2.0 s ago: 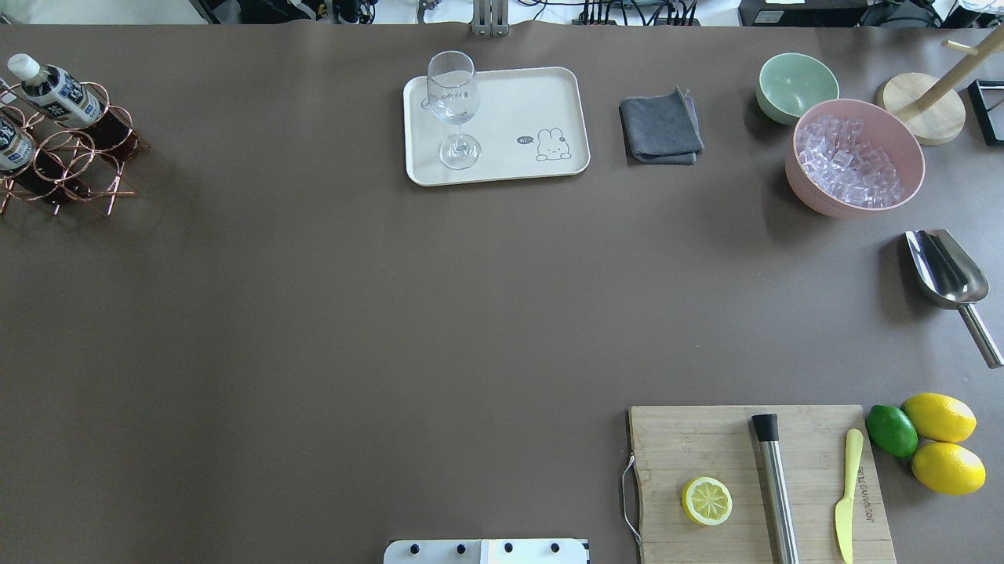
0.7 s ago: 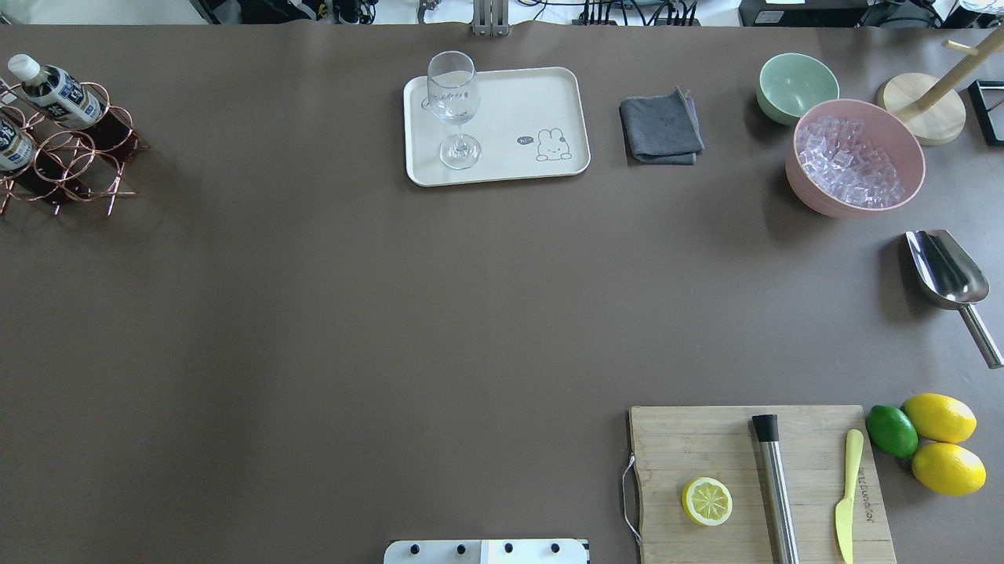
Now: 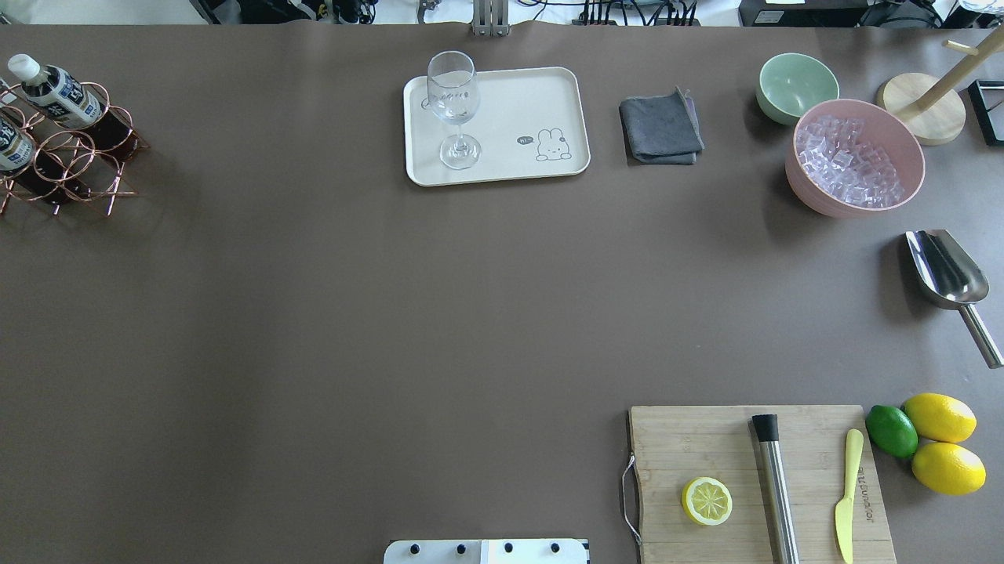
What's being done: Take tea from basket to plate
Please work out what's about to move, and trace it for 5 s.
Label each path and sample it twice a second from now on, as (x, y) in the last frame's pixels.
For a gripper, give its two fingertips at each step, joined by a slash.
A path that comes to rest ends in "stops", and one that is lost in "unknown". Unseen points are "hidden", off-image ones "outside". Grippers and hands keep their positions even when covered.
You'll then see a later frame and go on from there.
copper wire basket: (38, 144) (38, 144) (38, 144) (38, 144) (38, 144) (38, 144) (38, 144) (38, 144) (38, 144) (38, 144) (54, 167)
tea bottle with white cap: (77, 108) (77, 108) (77, 108) (77, 108) (77, 108) (77, 108) (77, 108) (77, 108) (77, 107) (76, 104) (98, 122)
tea bottle with white cap: (19, 155) (19, 155) (19, 155) (19, 155) (19, 155) (19, 155) (19, 155) (19, 155) (18, 156) (15, 159) (30, 181)

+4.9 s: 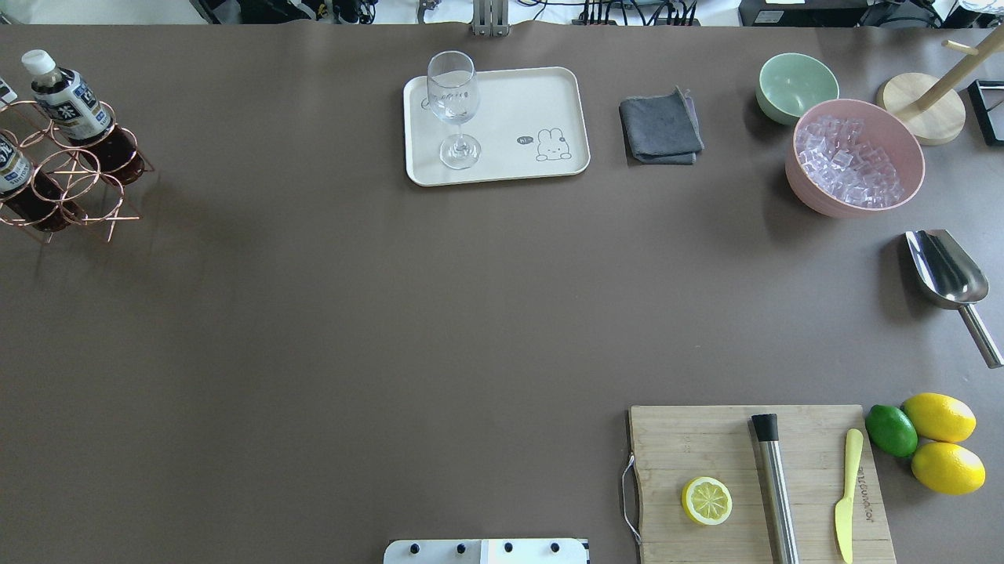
copper wire basket: (44, 163) (120, 194) (261, 253) (420, 254) (459, 269) (469, 290) (479, 311) (466, 311) (483, 311) stops
tea bottle with white cap: (85, 119) (186, 144) (331, 200) (483, 191) (522, 210) (532, 239) (543, 269) (532, 270) (546, 271) (552, 276) (552, 277)
tea bottle with white cap: (17, 177) (111, 205) (259, 266) (417, 269) (457, 286) (467, 309) (477, 332) (464, 331) (480, 333) stops
tea bottle with white cap: hidden (55, 150) (189, 212) (342, 213) (384, 228) (397, 248) (411, 268) (400, 265) (415, 273) stops
robot's left gripper: outside outside/(2, 75) (186, 149)/(187, 134) (370, 171)/(370, 154) (439, 232)/(439, 215) (454, 263)/(453, 246) (466, 258)/(465, 242) stops
robot's right gripper: outside outside outside outside outside outside outside (949, 223)/(987, 197) (884, 228)/(909, 190) (798, 246)/(814, 199) (680, 271)/(696, 216)

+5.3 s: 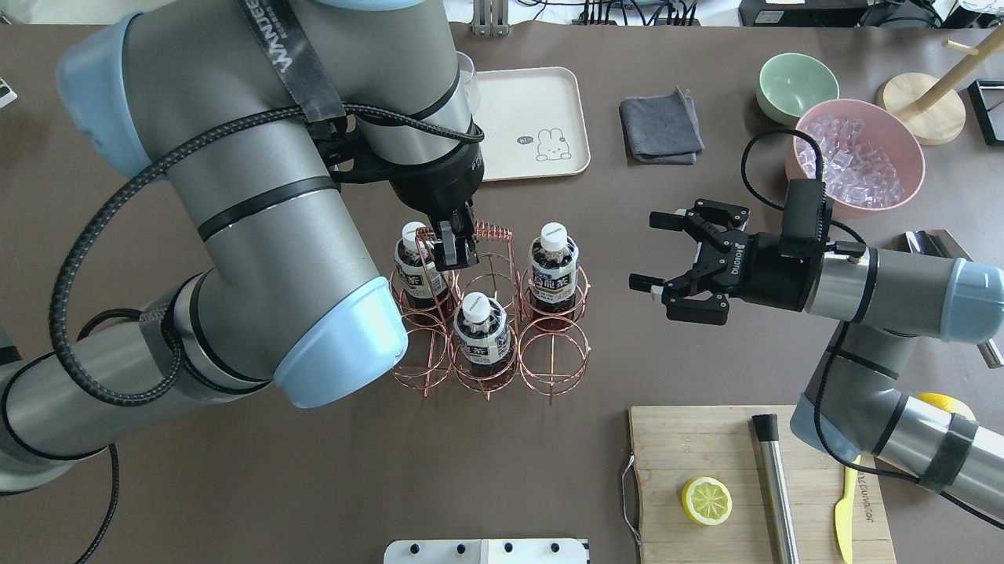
copper wire basket: (486, 315) (470, 312) (480, 314) (476, 312) (469, 312) (470, 310) (477, 313) (480, 307) (484, 307) (479, 310) (487, 292)
tea bottle with white cap: (552, 276) (535, 273) (544, 271) (542, 271) (537, 272) (535, 268) (540, 270) (545, 263) (549, 258) (558, 253) (619, 193)
tea bottle with white cap: (422, 273) (403, 268) (413, 271) (409, 268) (404, 267) (403, 265) (410, 270) (414, 263) (419, 264) (422, 263) (423, 254)
robot's right gripper: (628, 277)/(647, 220) (585, 279)/(609, 222) (548, 276)/(579, 221) (536, 282)/(569, 228) (523, 275)/(558, 222) (509, 260)/(548, 209) (515, 243)/(548, 203) (526, 220)/(540, 203) (528, 212)/(543, 195) (538, 199)/(555, 180) (598, 127)/(615, 109)

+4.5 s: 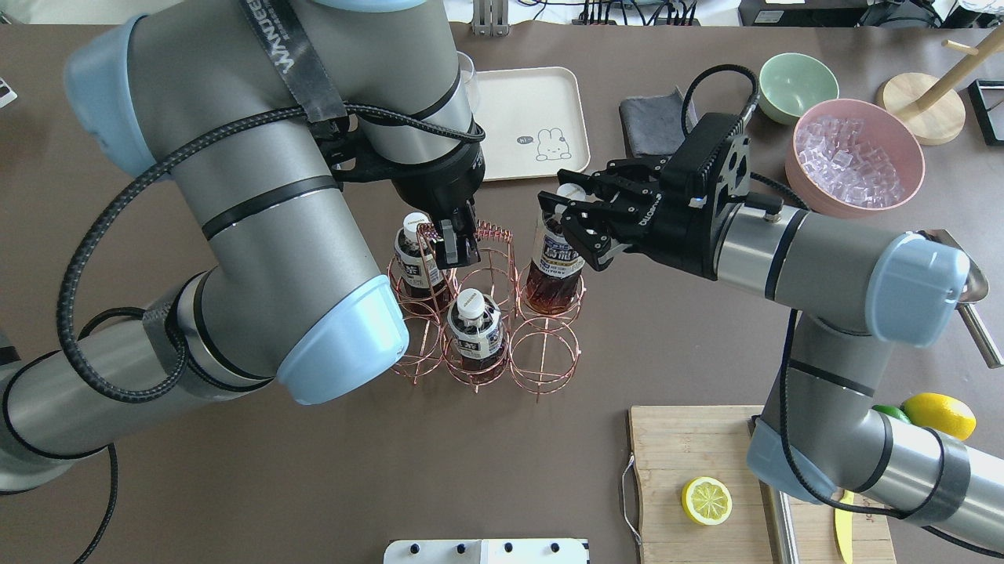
copper wire basket: (479, 310) (487, 291) (418, 232) (310, 187) (196, 144) (112, 104) (68, 93) (58, 91) stops
tea bottle with white cap: (559, 252) (623, 189) (632, 137) (602, 98) (566, 60) (552, 76) (548, 98) stops
tea bottle with white cap: (475, 334) (487, 316) (417, 259) (304, 207) (185, 156) (93, 112) (41, 102) (31, 98) stops
tea bottle with white cap: (422, 263) (423, 253) (348, 200) (242, 144) (131, 87) (48, 48) hidden hidden hidden hidden hidden
robot's left gripper: (465, 258)/(465, 242) (457, 241)/(457, 225) (366, 159)/(365, 143) (202, 101)/(203, 85) (80, 41)/(84, 27) outside outside outside outside outside outside
robot's right gripper: (540, 196)/(556, 178) (602, 123)/(619, 105) (617, 72)/(634, 55) (581, 2)/outside outside (538, 23)/(556, 12) (541, 50)/(558, 40) (536, 59)/(556, 47) (517, 68)/(566, 41) (543, 93)/(591, 60) (612, 162)/(655, 126)

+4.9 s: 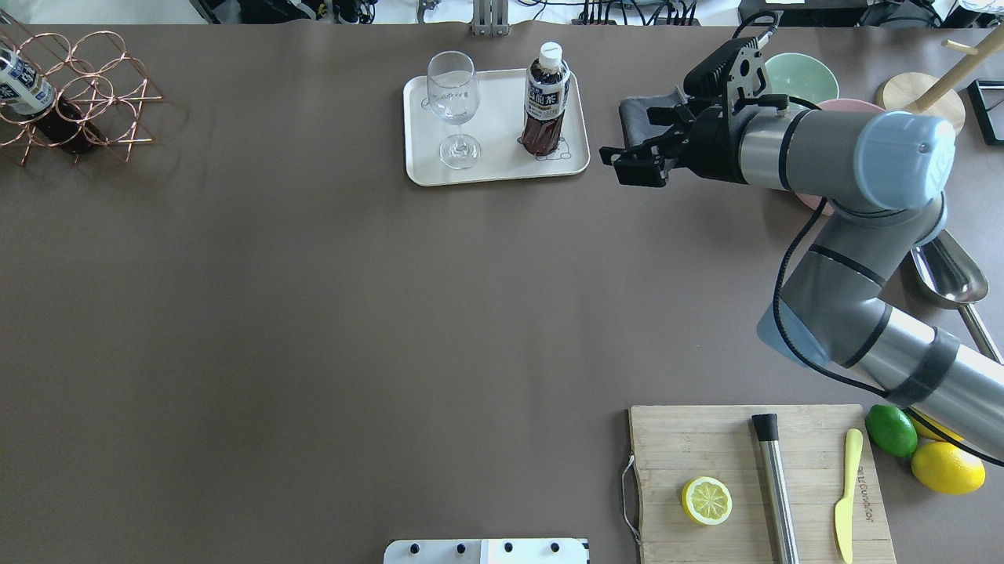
robot's right gripper: (603, 153)/(647, 117) (689, 212)/(729, 181) (803, 263)/(849, 243) (968, 271)/outside outside outside outside outside stops

